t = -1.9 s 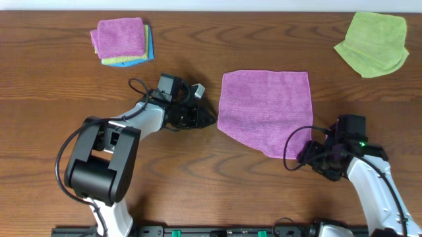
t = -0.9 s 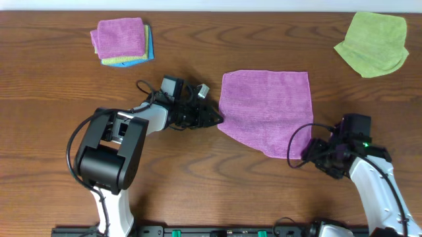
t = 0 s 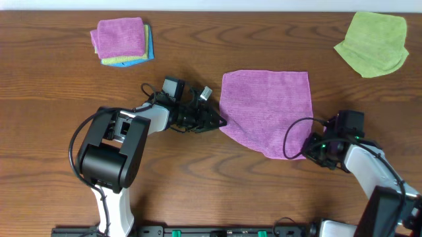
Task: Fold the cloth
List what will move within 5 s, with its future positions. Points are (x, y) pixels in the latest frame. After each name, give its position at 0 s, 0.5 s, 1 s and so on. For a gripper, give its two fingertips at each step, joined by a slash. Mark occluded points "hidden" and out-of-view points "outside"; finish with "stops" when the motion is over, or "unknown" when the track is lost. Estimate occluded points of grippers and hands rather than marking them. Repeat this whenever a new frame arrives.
purple cloth: (267, 111) (266, 111) (266, 105) (266, 105) (266, 105) (266, 106) (266, 106) (267, 108) (268, 108) (268, 105) (269, 96)
robot's left gripper: (221, 126)/(227, 124) (229, 119)/(229, 118) (233, 104)/(234, 104) (226, 123)/(229, 121) (217, 126)/(223, 123) (218, 119)/(226, 121) (224, 121)/(231, 123) (232, 137)/(239, 137) (231, 137)/(235, 137) (237, 131)/(238, 131) (231, 93)/(231, 93)
robot's right gripper: (303, 150)/(305, 151) (298, 146)/(298, 146) (307, 117)/(307, 117) (308, 117)/(308, 117) (308, 117)/(308, 117) (307, 119)/(307, 119) (307, 119)/(307, 119) (307, 119)/(307, 119) (307, 118)/(307, 118) (308, 114)/(308, 114) (308, 109)/(308, 109)

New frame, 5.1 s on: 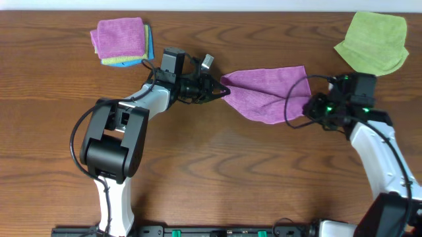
purple cloth: (270, 93) (266, 90) (263, 84) (259, 82) (254, 80) stops
robot's left gripper: (230, 92)/(230, 92) (225, 87)/(226, 87) (222, 84)/(223, 84) (219, 83)/(219, 83) (216, 75)/(216, 75) (211, 77)/(211, 77) (210, 77)/(211, 77) (199, 81)/(221, 75) (208, 75)/(227, 69) (221, 66)/(228, 64) (224, 70)/(227, 67)
robot's right gripper: (304, 105)/(304, 105) (299, 100)/(299, 100) (307, 91)/(307, 91) (300, 87)/(300, 87) (295, 74)/(295, 74) (286, 76)/(286, 76) (287, 73)/(287, 73) (278, 72)/(293, 80) (275, 53)/(293, 63) (284, 62)/(300, 69) (309, 76)/(309, 76)

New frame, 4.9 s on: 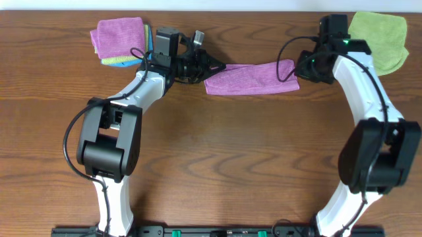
purple cloth: (253, 79) (253, 79) (253, 79) (253, 79) (253, 79) (253, 79) (247, 82) (244, 85) (249, 90) (248, 96) (250, 100)
robot's left gripper: (225, 67)/(226, 66) (223, 75)/(223, 75) (205, 67)/(206, 67) (217, 63)/(217, 64) (223, 75)/(223, 75) (225, 82)/(226, 82) (218, 87)/(219, 88) (216, 92)/(216, 92) (225, 100)/(226, 101) (222, 109)/(222, 110) (224, 109)/(225, 109)
robot's right gripper: (304, 74)/(304, 74) (320, 78)/(320, 78) (330, 84)/(330, 84) (326, 93)/(326, 93) (326, 93)/(326, 93) (326, 93)/(326, 93) (326, 93)/(326, 93) (303, 87)/(303, 87) (300, 70)/(313, 75) (296, 76)/(308, 81) (289, 82)/(302, 87)

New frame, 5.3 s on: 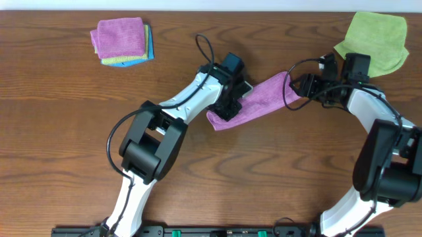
purple cloth: (254, 102) (252, 102) (251, 103) (251, 104) (252, 106) (252, 109) (244, 113) (239, 113) stops
robot's left gripper: (230, 115)/(230, 116) (230, 116)/(231, 116) (230, 116)/(231, 116) (230, 116)/(231, 116) (230, 115)/(230, 115) (229, 114)/(229, 114) (227, 110)/(228, 111) (232, 97)/(232, 98) (226, 97)/(226, 97) (225, 104)/(226, 104) (230, 117)/(231, 117)
robot's right gripper: (291, 84)/(305, 89) (291, 88)/(308, 93) (281, 91)/(293, 96) (284, 97)/(284, 97) (292, 91)/(292, 91) (284, 106)/(284, 106) (275, 111)/(275, 111) (267, 113)/(267, 113) (268, 111)/(268, 111) (268, 110)/(268, 110) (268, 106)/(268, 106)

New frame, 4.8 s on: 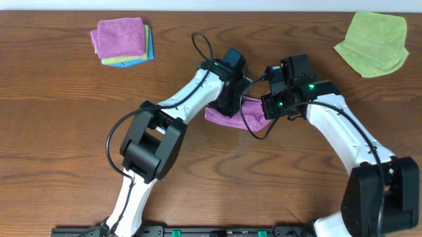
purple cloth: (239, 112) (239, 111) (239, 110) (237, 110) (235, 109) (233, 109) (231, 109) stops
robot's left gripper: (232, 113)/(232, 113) (230, 116)/(230, 117) (232, 117)/(232, 117) (232, 115)/(233, 115) (226, 107)/(226, 107) (211, 76)/(212, 76) (197, 71)/(197, 72) (191, 71)/(192, 71) (192, 72)/(193, 72) (191, 72)/(192, 72) (177, 70)/(178, 70)
robot's right gripper: (265, 107)/(265, 107) (268, 102)/(268, 102) (268, 99)/(268, 99) (257, 105)/(257, 105) (251, 110)/(251, 110) (241, 108)/(241, 108) (230, 108)/(230, 108) (218, 114)/(218, 114) (218, 111)/(218, 111) (205, 117)/(229, 104) (220, 89)/(225, 87)

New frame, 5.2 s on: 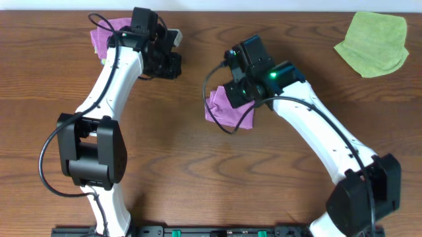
robot's left gripper: (182, 73)/(182, 73) (221, 99)/(222, 99) (226, 100)/(226, 100) (219, 109)/(219, 109) (215, 116)/(216, 116) (223, 94)/(224, 95) (212, 79)/(234, 86) (192, 89)/(217, 93) (188, 90)/(211, 94) (203, 92)/(222, 91) (206, 94)/(225, 90)
robot's right gripper: (237, 95)/(237, 95) (288, 96)/(288, 96) (307, 95)/(307, 95) (311, 95)/(311, 95) (310, 96)/(310, 96) (305, 96)/(314, 96) (327, 86)/(367, 92) (335, 143)/(377, 157) (336, 150)/(371, 169) stops

